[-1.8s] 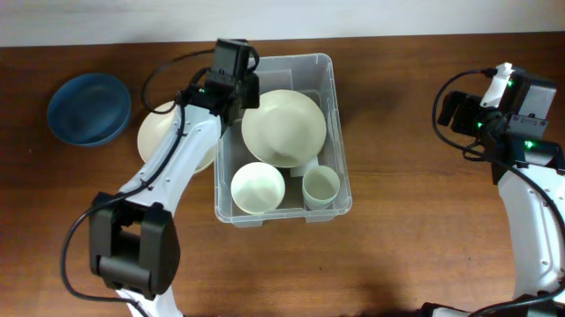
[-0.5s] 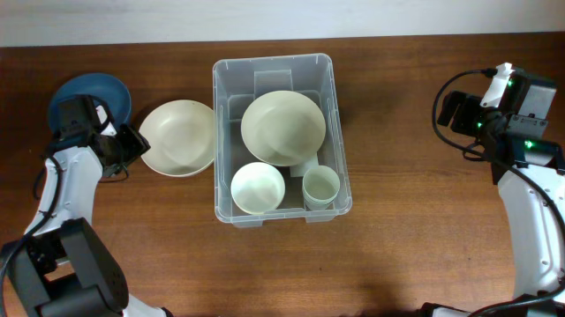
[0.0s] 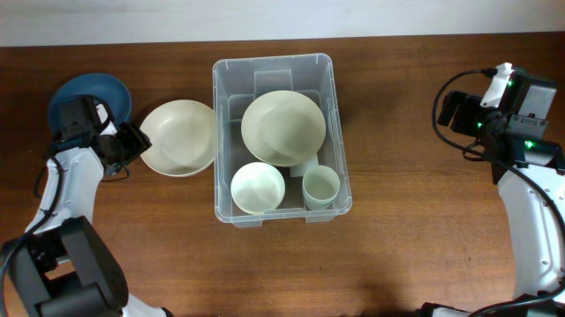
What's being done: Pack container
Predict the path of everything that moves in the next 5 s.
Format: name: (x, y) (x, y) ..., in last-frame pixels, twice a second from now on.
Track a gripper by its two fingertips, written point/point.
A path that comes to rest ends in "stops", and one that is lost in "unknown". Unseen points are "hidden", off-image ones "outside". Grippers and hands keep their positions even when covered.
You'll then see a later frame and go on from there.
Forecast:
large cream bowl: (179, 137) (179, 137) (179, 137) (175, 131) (172, 95) (211, 73) (267, 101) (280, 126) stops
robot's left gripper: (129, 154)/(149, 138) (142, 164)/(159, 150) (150, 157)/(152, 155) (150, 158)/(150, 158) (115, 105)/(115, 105) (183, 84)/(183, 84) (226, 109)/(226, 109) (220, 110)/(242, 106) (167, 107)/(189, 99) (58, 159)/(85, 130) (73, 164)/(96, 131)

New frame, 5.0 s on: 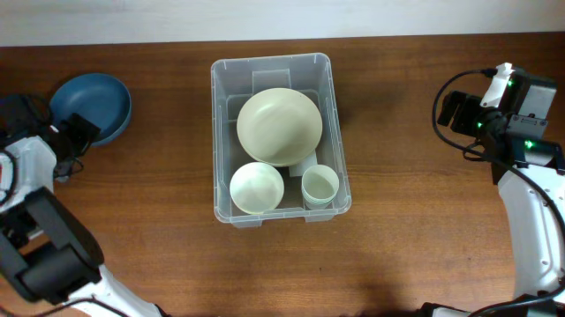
large blue bowl: (90, 109) (90, 109) (90, 109) (96, 110) (94, 96) (140, 66) (233, 77) (272, 100) (276, 113) (279, 123) (279, 123)
robot's left gripper: (73, 164)/(96, 131) (74, 153)/(90, 123) (85, 157)/(95, 135) (89, 147)/(90, 144) (82, 137)/(82, 136) (90, 80)/(90, 80) (201, 95)/(201, 95) (243, 107)/(243, 107) (233, 111)/(257, 105) (184, 99)/(210, 88) (136, 98)/(173, 81)

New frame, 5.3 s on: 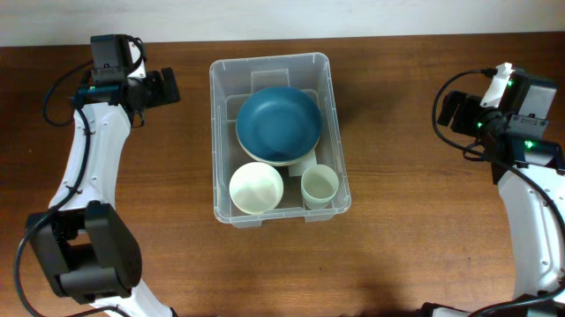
robot's right gripper: (446, 100)/(490, 111) (446, 100)/(490, 111) (446, 100)/(490, 111) (448, 98)/(493, 110) (475, 112)/(545, 114) (440, 189)/(502, 184) (414, 180)/(466, 176) (403, 186)/(453, 181) (394, 195)/(441, 188) stops

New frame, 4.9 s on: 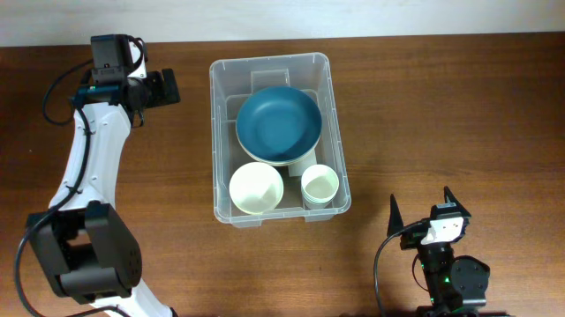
robot's left gripper: (131, 91)/(173, 84) (131, 91)/(173, 84) (127, 111)/(172, 102) (64, 224)/(136, 215) (101, 259)/(166, 261) (138, 185)/(190, 190) (149, 192)/(199, 198) (155, 196)/(203, 201) (151, 196)/(200, 203) stops

